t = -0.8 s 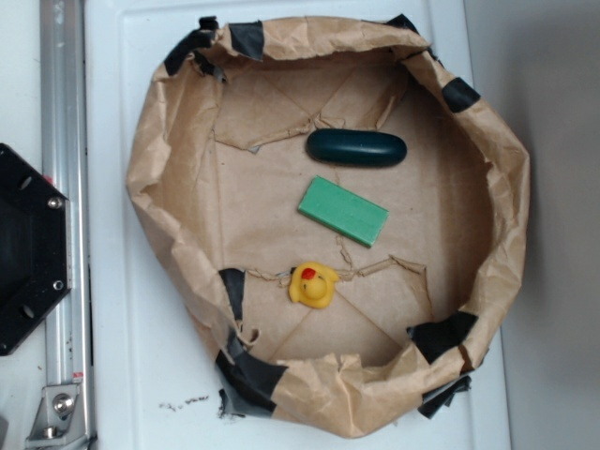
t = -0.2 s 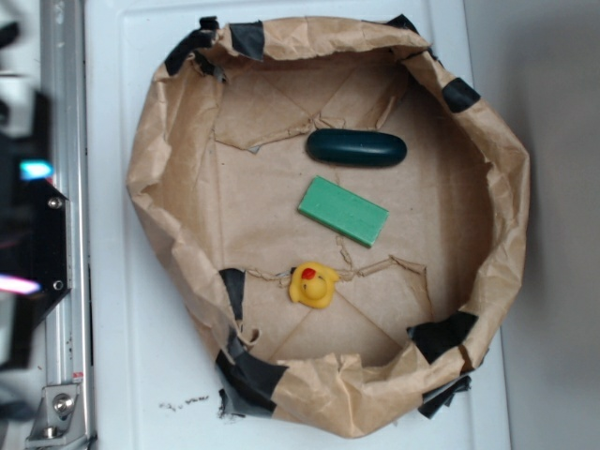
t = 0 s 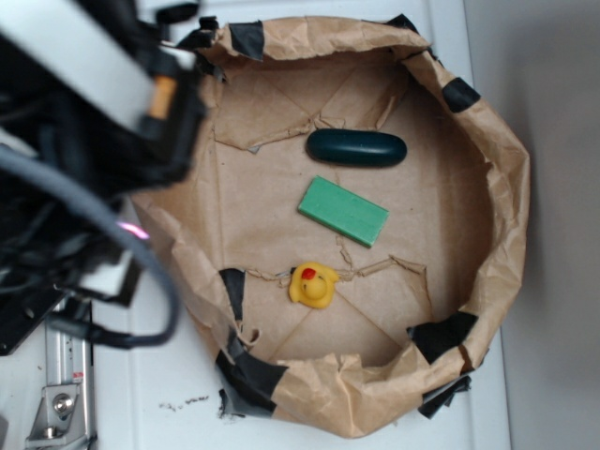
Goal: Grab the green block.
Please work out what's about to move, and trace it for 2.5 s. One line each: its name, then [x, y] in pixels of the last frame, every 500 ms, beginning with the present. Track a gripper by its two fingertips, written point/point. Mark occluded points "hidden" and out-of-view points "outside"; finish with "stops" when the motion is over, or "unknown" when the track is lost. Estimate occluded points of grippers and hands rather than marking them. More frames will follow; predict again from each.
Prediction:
yellow rubber duck: [313, 284] [313, 284] [313, 282] [316, 285] [320, 306] [316, 307]
dark green oblong case: [356, 148] [356, 148] hidden hidden hidden [340, 145]
black robot gripper: [161, 143]/[139, 234] [293, 153]/[267, 216] [329, 170]/[304, 226] [362, 189]/[337, 237] [357, 214]/[337, 253] [341, 212]/[324, 251]

